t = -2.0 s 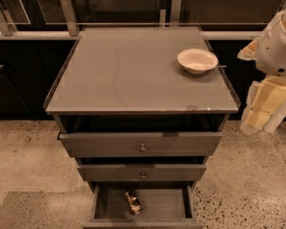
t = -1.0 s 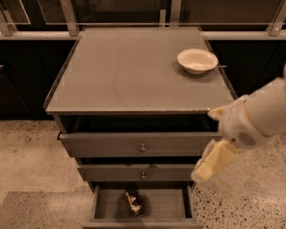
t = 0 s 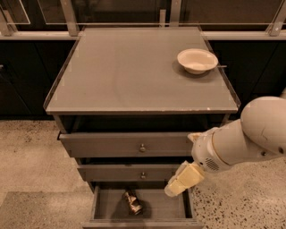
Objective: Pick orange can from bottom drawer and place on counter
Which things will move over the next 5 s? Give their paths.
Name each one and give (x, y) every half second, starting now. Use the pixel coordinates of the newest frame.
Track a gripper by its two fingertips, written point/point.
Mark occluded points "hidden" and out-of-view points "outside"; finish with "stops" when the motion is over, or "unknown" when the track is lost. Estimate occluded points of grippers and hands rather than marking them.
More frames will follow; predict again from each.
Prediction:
robot gripper: (168, 193)/(188, 136) (144, 204)/(168, 155) (129, 203)/(155, 162) (130, 206)/(158, 167) (128, 209)/(156, 175) (125, 211)/(154, 182) (124, 214)/(153, 188) (116, 218)/(146, 201) (114, 222)/(145, 205) (115, 222)/(147, 203) (116, 219)/(148, 198)

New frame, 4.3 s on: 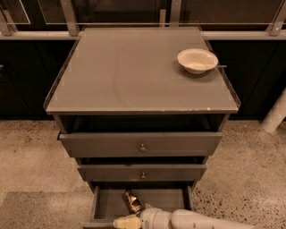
robot gripper: (114, 223)/(146, 204) (116, 220)/(147, 199) (117, 216)/(149, 195) (116, 217)/(147, 194) (115, 215)/(144, 191) (115, 214)/(144, 190) (117, 211)/(144, 189) (116, 210)/(143, 188) (118, 207)/(139, 189) (122, 203)/(135, 192) (125, 201)/(136, 192)

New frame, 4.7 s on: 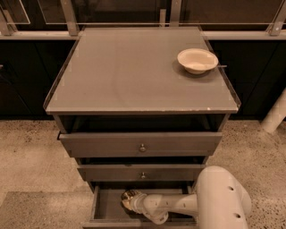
orange can: (131, 201) (135, 200) (138, 200) (143, 200) (153, 200) (160, 200) (163, 199) (167, 193) (169, 188) (174, 181) (186, 167)
robot gripper: (123, 201)/(134, 192) (126, 201)/(137, 192) (129, 200)/(140, 191) (134, 200)/(145, 190) (143, 200)/(154, 190) (150, 200)/(161, 189) (153, 199)/(164, 188) (156, 194)/(167, 180) (158, 189)/(169, 175) (162, 183)/(174, 167) (174, 172)/(186, 154)

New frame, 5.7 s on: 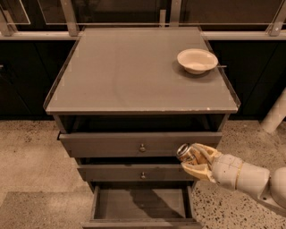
orange can: (194, 158) (202, 147) (209, 128) (211, 126) (221, 114) (225, 89) (215, 64) (197, 55) (183, 51) (171, 51) (160, 54)
robot gripper: (182, 165)/(194, 145) (189, 154)/(201, 133) (195, 138)/(207, 114) (197, 137)/(209, 112) (207, 127)/(218, 99) (211, 104)/(221, 73) (201, 79)/(210, 48) (185, 68)/(193, 39) (173, 64)/(180, 37) (162, 64)/(167, 37) (152, 67)/(157, 41)

